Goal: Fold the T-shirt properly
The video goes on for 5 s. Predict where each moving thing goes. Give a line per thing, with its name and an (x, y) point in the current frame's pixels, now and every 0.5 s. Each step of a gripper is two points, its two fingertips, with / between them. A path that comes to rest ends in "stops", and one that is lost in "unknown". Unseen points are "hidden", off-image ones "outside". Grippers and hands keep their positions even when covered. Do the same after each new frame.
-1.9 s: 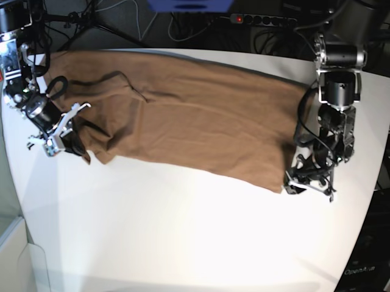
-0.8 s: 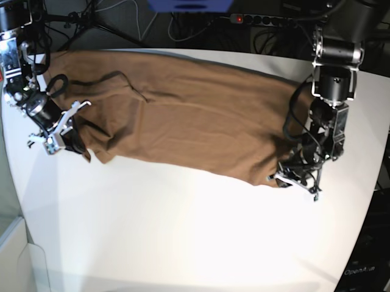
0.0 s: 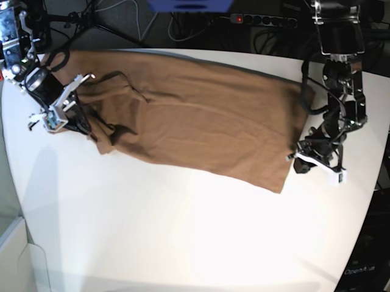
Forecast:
brown T-shirt: (188, 113) (188, 113) (186, 113) (185, 113) (184, 111) (183, 109) (185, 106) (186, 100) (185, 98) (183, 96) (182, 94)
robot's left gripper: (298, 174)/(297, 174) (301, 196)/(288, 201) (289, 191)/(276, 196) (269, 186)/(267, 186) (274, 171)/(272, 171) (292, 168)/(291, 168) (295, 155)/(294, 155) (310, 142)/(309, 142) (319, 133)/(317, 133) (335, 130)/(333, 130) (305, 155)/(293, 152)
robot's right gripper: (88, 136)/(86, 137) (86, 140)/(85, 141) (78, 145)/(77, 146) (77, 148)/(76, 149) (77, 152)/(75, 153) (84, 152)/(83, 153) (91, 119)/(90, 120) (67, 102)/(65, 103) (61, 79)/(59, 80) stops

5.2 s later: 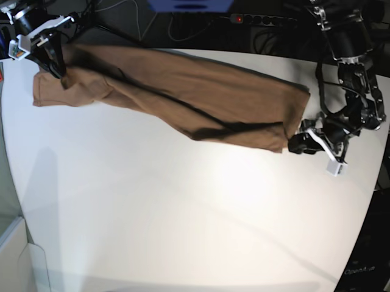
brown T-shirt: (182, 94) (182, 94) (182, 94) (182, 94) (182, 94) (182, 94) (181, 94) (180, 94) (179, 92) (179, 87) (179, 83)
robot's left gripper: (303, 152)/(291, 149) (279, 162)/(266, 157) (279, 155)/(266, 150) (273, 150)/(271, 149) (273, 157)/(272, 156) (279, 151)/(278, 150) (281, 157)/(268, 153) (277, 153)/(264, 150) (270, 153)/(268, 152) (282, 133)/(279, 132) (295, 129)/(293, 128)
robot's right gripper: (61, 78)/(59, 79) (61, 78)/(59, 79) (60, 81)/(59, 82) (60, 81)/(59, 81) (60, 81)/(59, 81) (60, 81)/(59, 82) (60, 80)/(59, 81) (60, 81)/(59, 81) (60, 81)/(59, 81) (59, 80)/(58, 81) (58, 86)/(57, 87)

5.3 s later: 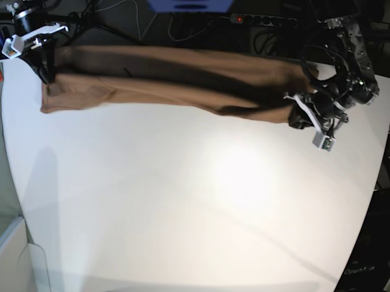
brown T-shirt: (179, 80) (179, 79) (179, 78) (186, 77) (190, 77) (192, 78) stops
robot's left gripper: (295, 126)/(292, 125) (294, 125)/(292, 124) (297, 112)/(295, 111) (306, 111)/(304, 110) (309, 111)/(307, 110) (306, 110)/(304, 109) (307, 112)/(304, 111) (310, 118)/(301, 114) (307, 121)/(299, 117) (316, 130)/(308, 126) (321, 105)/(313, 102)
robot's right gripper: (47, 85)/(45, 85) (48, 83)/(47, 83) (48, 87)/(46, 87) (50, 87)/(49, 87) (58, 87)/(56, 87) (90, 81)/(88, 81) (71, 92)/(70, 92) (67, 91)/(65, 92) (58, 96)/(57, 96) (54, 94)/(53, 94) (55, 85)/(54, 85)

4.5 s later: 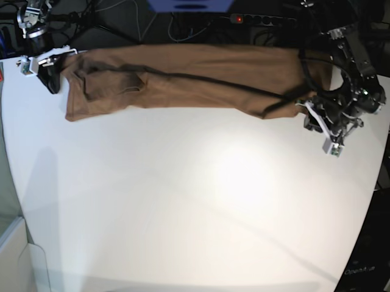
brown T-shirt: (196, 78) (193, 78) (191, 78) (186, 90) (181, 110) (175, 129) (174, 128) (178, 121) stops
robot's left gripper: (316, 130)/(308, 126) (321, 105)/(313, 102) (315, 99)/(307, 95) (299, 112)/(292, 108) (297, 116)/(289, 112) (289, 141)/(281, 138) (288, 138)/(280, 135) (324, 130)/(317, 128) (354, 115)/(346, 114) (318, 106)/(311, 104) (313, 153)/(305, 149)
robot's right gripper: (54, 94)/(53, 94) (55, 85)/(54, 85) (62, 77)/(60, 77) (70, 76)/(68, 77) (73, 97)/(72, 98) (56, 128)/(55, 128) (55, 128)/(54, 128) (58, 127)/(56, 127) stops

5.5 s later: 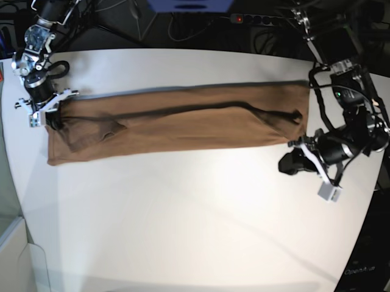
robot's left gripper: (284, 169)/(283, 168) (264, 163)/(263, 163) (274, 151)/(272, 150) (273, 144)/(271, 144) (282, 125)/(280, 125) (296, 135)/(295, 134) (282, 131)/(281, 131) (289, 113)/(287, 112) (329, 113)/(327, 112) (341, 99)/(324, 96) (358, 116)/(342, 115)

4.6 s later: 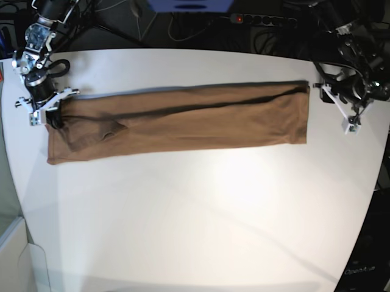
brown T-shirt: (178, 121) (178, 121) (178, 121) (178, 121) (176, 121) (178, 128) (159, 132) (148, 133) (145, 133) (142, 132) (140, 131)
robot's left gripper: (341, 99)/(324, 96) (351, 116)/(336, 116) (324, 116)/(311, 116) (310, 115)/(297, 115) (289, 115)/(283, 115) (295, 125)/(293, 125) (250, 159)/(248, 157) (201, 154)/(199, 152) (198, 149)/(196, 148) (184, 143)/(182, 143) (177, 138)/(175, 138)

